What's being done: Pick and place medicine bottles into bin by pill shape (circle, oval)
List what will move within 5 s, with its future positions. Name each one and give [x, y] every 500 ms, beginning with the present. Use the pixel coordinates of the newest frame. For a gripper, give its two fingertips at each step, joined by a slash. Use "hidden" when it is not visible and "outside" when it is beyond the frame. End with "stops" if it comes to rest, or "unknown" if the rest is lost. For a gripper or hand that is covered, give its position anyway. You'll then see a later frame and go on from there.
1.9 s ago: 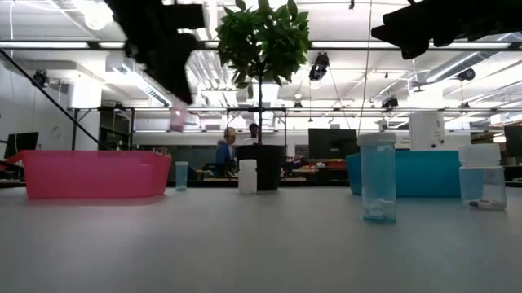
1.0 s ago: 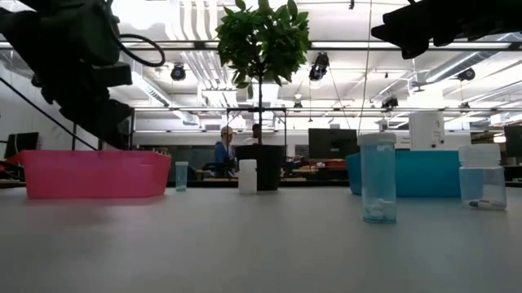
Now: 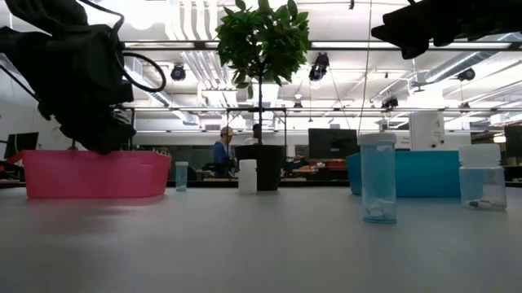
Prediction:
robot's left gripper: [112, 156]/[118, 160] [110, 153]/[119, 160] [165, 88]/[176, 84] outside outside outside outside outside outside outside outside
robot's right gripper: [382, 20]/[372, 32] [382, 21]/[372, 33] [382, 21]/[372, 33] [382, 19]/[371, 31] [378, 24]/[370, 36] [379, 26]/[370, 37] [377, 29]/[370, 39] [377, 29]/[370, 39] [377, 29]/[370, 41] [371, 12]/[361, 36] [344, 10]/[338, 34]

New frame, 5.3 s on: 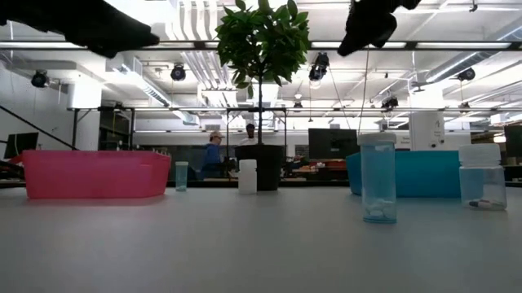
tall blue pill bottle: [378, 178] [378, 178] [377, 178] [373, 171] [365, 153] [280, 70] [229, 34] [208, 30] [202, 33] [204, 35] [206, 37]
robot's left gripper: [156, 40]/[148, 32] [167, 19]/[161, 8] [173, 3]/outside [174, 4]/outside [174, 6]/outside [172, 9]/outside [175, 27]/[168, 14] [203, 50]/[200, 39] [211, 44]/[210, 34] [211, 42]/[210, 32] [212, 45]/[212, 42]
robot's right gripper: [351, 35]/[343, 54] [406, 97]/[381, 108] [415, 135]/[380, 144] [384, 159]/[357, 163] [369, 141]/[355, 145] [269, 47]/[268, 54] [228, 16]/[229, 22] [207, 12]/[209, 17] [202, 15]/[205, 20] [205, 22]/[208, 27] [205, 22]/[208, 27]

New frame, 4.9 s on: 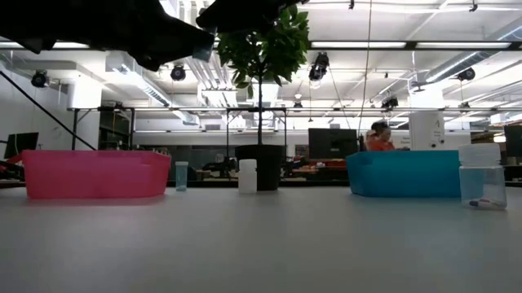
robot's left gripper: [212, 46]/[211, 43] [212, 45]/[211, 42] [209, 1]/outside outside outside outside outside outside outside outside outside
robot's right gripper: [205, 22]/[208, 27] [207, 11]/[213, 22] outside/[238, 6] outside outside outside outside outside outside outside [209, 1]/[213, 7]

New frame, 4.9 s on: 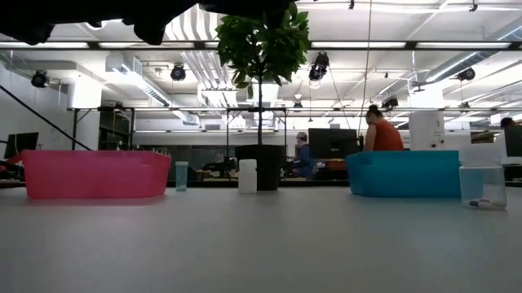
tall blue pill bottle: hidden [235, 41] [234, 43] [234, 43] [234, 44] [234, 46] [231, 53] [177, 90] [140, 117] [139, 136] [132, 153]
robot's left gripper: outside [192, 18]/[186, 8] [218, 31]/[216, 18] [235, 33]/[235, 20] [233, 33]/[234, 24] [233, 32]/[233, 26] [230, 40]/[230, 36] [181, 82]/[181, 79] [141, 105]/[143, 104] [142, 128]/[145, 129] [153, 151]/[158, 153]
robot's right gripper: outside/[210, 5] [239, 46]/[241, 50] [245, 59]/[247, 62] [246, 62]/[249, 65] [246, 62]/[249, 65] [246, 62]/[248, 65] [247, 55]/[252, 63] [290, 48]/[290, 56] [317, 29]/[314, 39] [325, 22]/[322, 33] [325, 22]/[322, 32]

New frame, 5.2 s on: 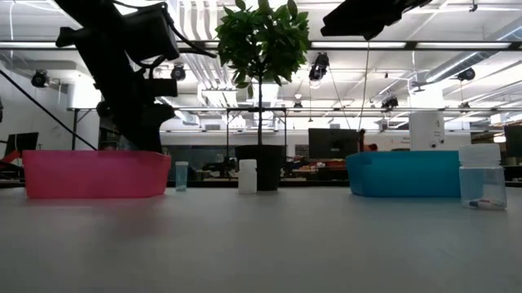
robot's left gripper: [154, 155]/[158, 158] [154, 152]/[160, 155] [155, 151]/[162, 153] [155, 155]/[162, 157] [155, 155]/[162, 157] [150, 153]/[163, 158] [153, 137]/[165, 139] [191, 64]/[192, 60] [192, 27]/[188, 23] [186, 21]/[182, 16] [178, 19]/[173, 14]
robot's right gripper: [325, 22]/[322, 32] [325, 22]/[322, 32] [325, 22]/[322, 32] [325, 22]/[322, 33] [326, 23]/[323, 33] [326, 23]/[323, 33] [325, 22]/[323, 33] [309, 47]/[309, 59] [272, 76]/[282, 86] [250, 119]/[266, 124] [237, 139]/[255, 143]

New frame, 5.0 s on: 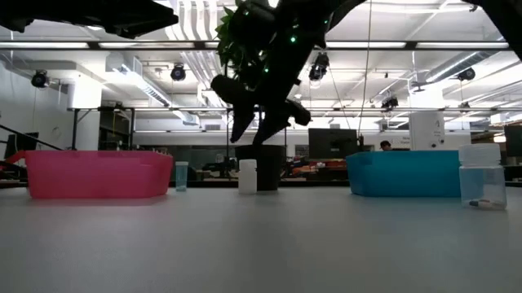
white pill bottle: [248, 177] [245, 177] [245, 177] [245, 177] [244, 177] [244, 175] [251, 139] [285, 94] [353, 101] [402, 127] [419, 155]
robot's right gripper: [236, 141]/[255, 145] [231, 156]/[250, 159] [231, 146]/[249, 148] [233, 160]/[252, 160] [235, 174]/[253, 173] [238, 173]/[249, 173] [235, 133]/[247, 134] [280, 87]/[291, 90] [346, 97]/[357, 100] [396, 129]/[409, 130] [410, 157]/[423, 157]

